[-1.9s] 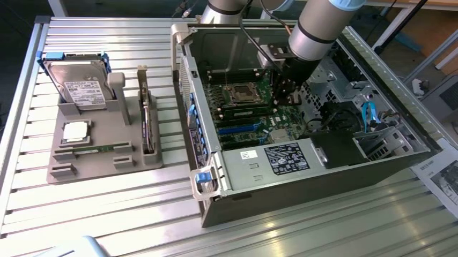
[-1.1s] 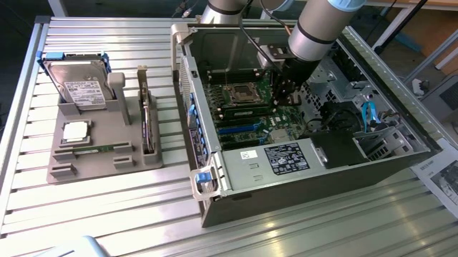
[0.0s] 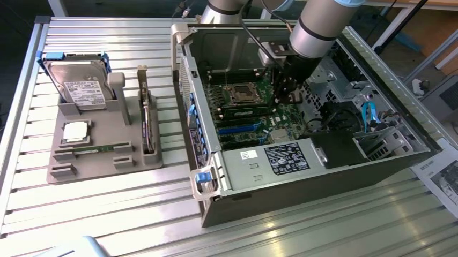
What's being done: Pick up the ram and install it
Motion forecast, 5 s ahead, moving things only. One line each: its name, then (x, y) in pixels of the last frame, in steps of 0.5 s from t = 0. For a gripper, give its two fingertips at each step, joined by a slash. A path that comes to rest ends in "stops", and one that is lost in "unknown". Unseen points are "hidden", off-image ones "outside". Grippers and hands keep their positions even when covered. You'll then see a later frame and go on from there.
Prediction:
black robot gripper: (273, 104)/(273, 101) (272, 103)/(271, 100) (269, 103)/(268, 100) (262, 104)/(261, 101) (257, 104)/(256, 102) (254, 105)/(254, 103) (252, 105)/(251, 103) (250, 106)/(249, 103) stops

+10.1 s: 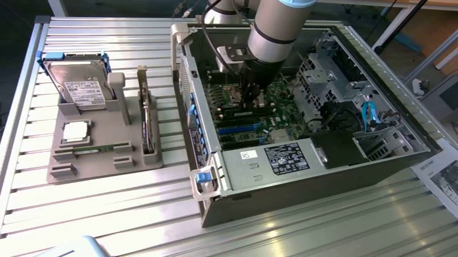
black robot gripper: (241, 107)/(240, 105) (234, 108)/(233, 106) (230, 108)/(229, 106) (228, 109)/(227, 107) stops

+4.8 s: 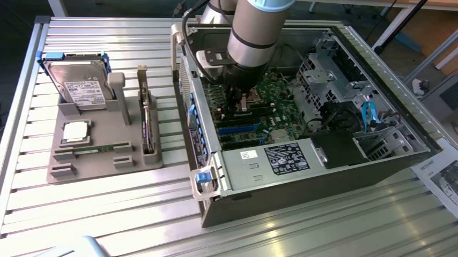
black robot gripper: (228, 111)/(227, 109) (228, 111)/(227, 109) (228, 111)/(227, 109) (228, 110)/(228, 108) (229, 107)/(229, 104) (230, 103)/(229, 101) (231, 100)/(230, 98) (233, 97)/(232, 95) (239, 96)/(238, 94) (245, 95)/(245, 93) (253, 94)/(253, 92)

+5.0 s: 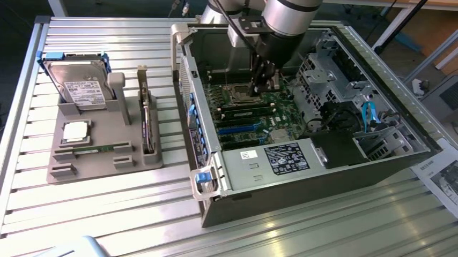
black robot gripper: (253, 94)/(253, 92) (259, 93)/(258, 91) (264, 93)/(263, 90) (266, 92)/(266, 90) (269, 91)/(268, 89) (272, 87)/(271, 85) (274, 84)/(273, 81) (276, 80)/(275, 78) stops

